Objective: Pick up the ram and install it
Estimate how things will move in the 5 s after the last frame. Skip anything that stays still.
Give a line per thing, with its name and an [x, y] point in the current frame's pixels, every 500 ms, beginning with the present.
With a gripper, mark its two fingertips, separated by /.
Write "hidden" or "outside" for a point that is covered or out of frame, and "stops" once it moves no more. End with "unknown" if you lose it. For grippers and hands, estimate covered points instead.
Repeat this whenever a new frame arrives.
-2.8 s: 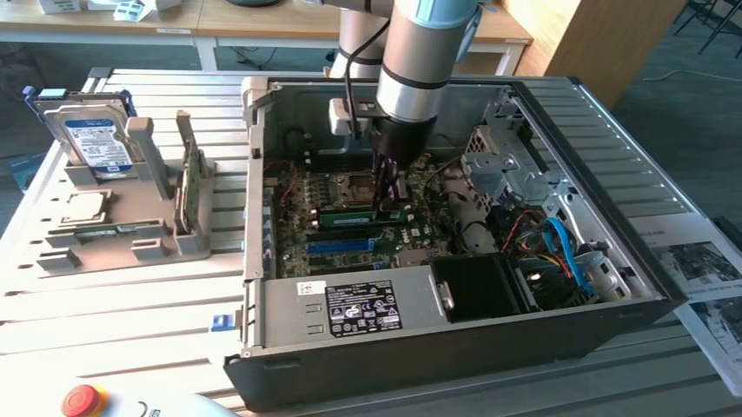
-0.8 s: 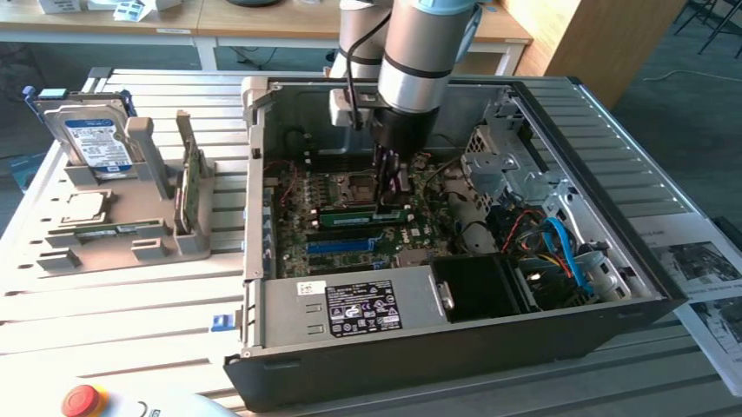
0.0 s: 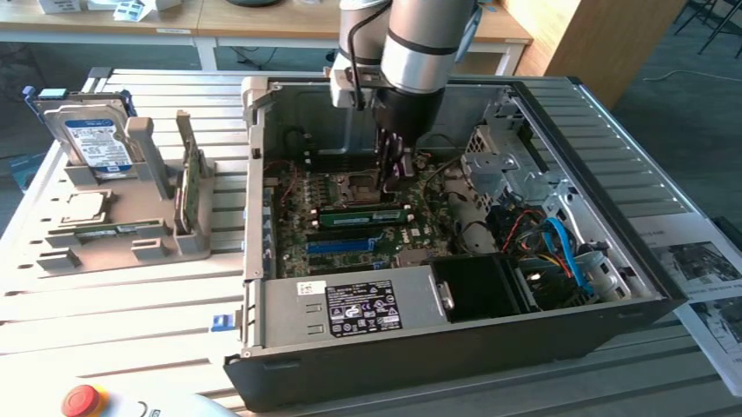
gripper: [381, 191]/[383, 202] [383, 180]/[386, 191] [386, 167]/[389, 178] [388, 157]/[391, 168] [389, 150]/[393, 161] stops

